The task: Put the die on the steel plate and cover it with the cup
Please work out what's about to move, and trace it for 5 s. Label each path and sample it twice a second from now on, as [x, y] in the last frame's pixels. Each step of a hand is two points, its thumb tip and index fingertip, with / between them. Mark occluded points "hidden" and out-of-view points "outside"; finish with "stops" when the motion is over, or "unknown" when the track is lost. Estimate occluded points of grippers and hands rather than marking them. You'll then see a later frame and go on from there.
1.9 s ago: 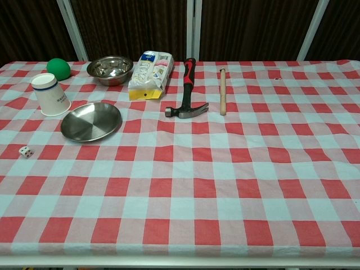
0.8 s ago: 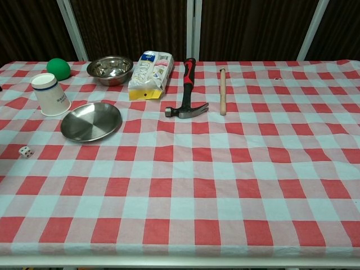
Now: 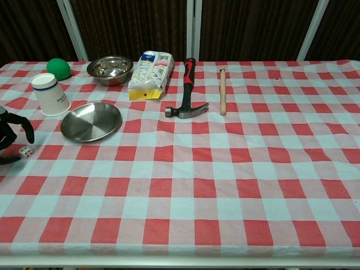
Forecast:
white die: [26, 152] [25, 152] [47, 128] [81, 121] [86, 122] [87, 122] [87, 122] [87, 122] [87, 122] hidden hidden
white paper cup: [51, 95] [51, 95] [51, 95] [51, 95] [51, 95] [51, 95] [51, 95] [51, 96] [67, 93] [85, 108] [77, 105]
steel plate: [91, 122] [91, 122] [91, 122] [91, 122] [91, 122] [91, 122] [91, 122] [91, 122] [91, 122] [91, 122] [84, 117]
black robot hand: [20, 158]/[31, 142] [21, 156]/[28, 147] [43, 132]/[48, 123] [71, 121]/[76, 110] [42, 108]/[47, 82] [27, 94]/[25, 72] [44, 98]/[42, 73] [52, 95]/[47, 74] [67, 91]/[66, 71] [86, 107]/[89, 86] [80, 105]/[80, 84]

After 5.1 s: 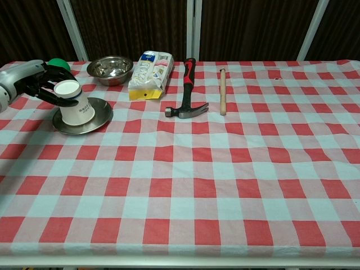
white paper cup: [74, 103] [85, 113] [88, 114] [78, 108] [77, 105] [85, 112] [78, 108] [71, 104] [81, 112] [62, 87] [30, 103]
steel plate: [82, 116] [88, 120] [90, 122] [82, 118] [84, 120] [88, 121] [81, 118] [79, 117] [90, 125] stops
black robot hand: [77, 103]/[77, 82] [87, 114]/[90, 92] [89, 115]/[93, 93] [81, 107]/[82, 86] [81, 105]/[82, 84] [89, 112]/[90, 90] [82, 107]/[81, 86] [75, 103]/[74, 82] [84, 112]/[86, 90] [64, 86]/[62, 64] [35, 103]/[31, 82]

